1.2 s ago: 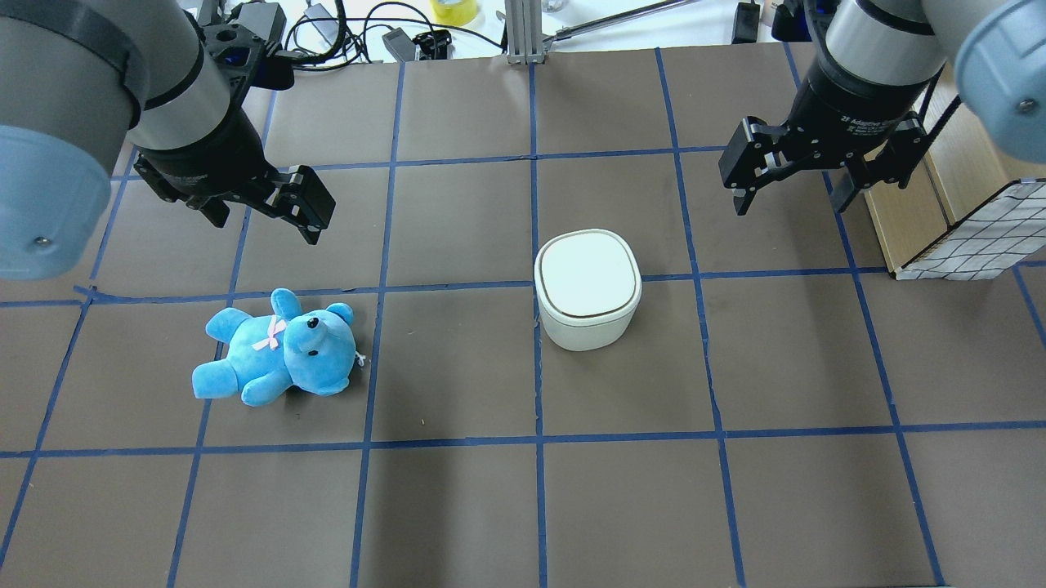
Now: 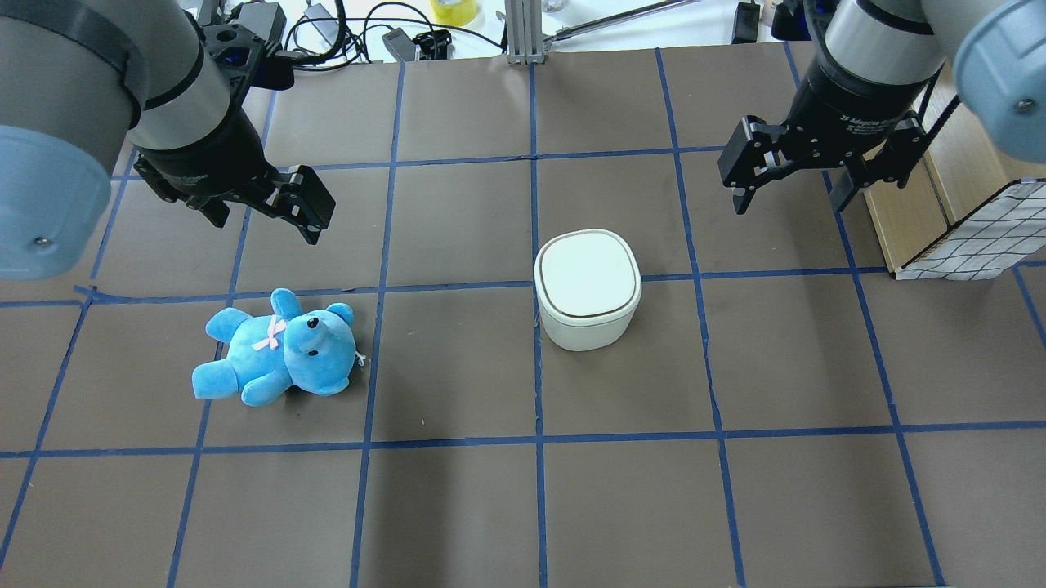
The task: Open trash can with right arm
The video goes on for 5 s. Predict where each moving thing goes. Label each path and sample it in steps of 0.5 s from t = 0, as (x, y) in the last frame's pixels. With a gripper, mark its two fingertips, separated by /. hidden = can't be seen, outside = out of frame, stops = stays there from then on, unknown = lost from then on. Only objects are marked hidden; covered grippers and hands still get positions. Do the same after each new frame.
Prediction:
robot's right gripper: (743, 208)/(834, 206) (745, 207)/(836, 205) (743, 204)/(834, 202) (742, 203)/(833, 201) (742, 204)/(832, 202) (740, 204)/(829, 203) (757, 213)/(798, 213) (763, 229)/(764, 229) (706, 231)/(706, 231) (670, 256)/(670, 256) (644, 266)/(644, 266)

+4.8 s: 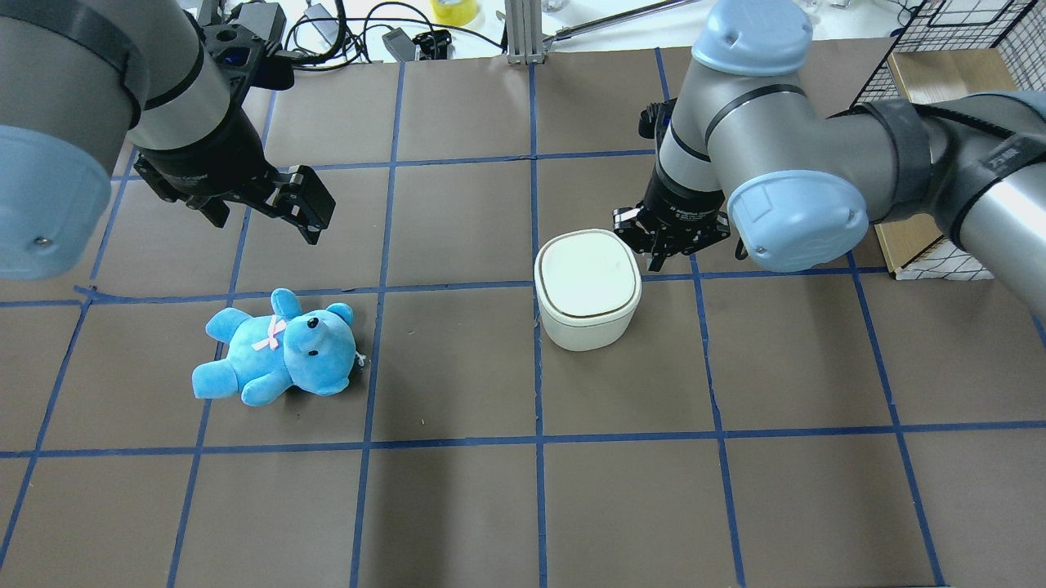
robot's right gripper: (656, 264)/(656, 264) (634, 266)/(635, 266) (630, 266)/(630, 266) (627, 268)/(628, 268) (627, 270)/(627, 270) (627, 269)/(628, 269) (634, 233)/(634, 233) (659, 197)/(686, 198) (711, 183)/(795, 186) (723, 180)/(810, 184) (722, 180)/(810, 184)

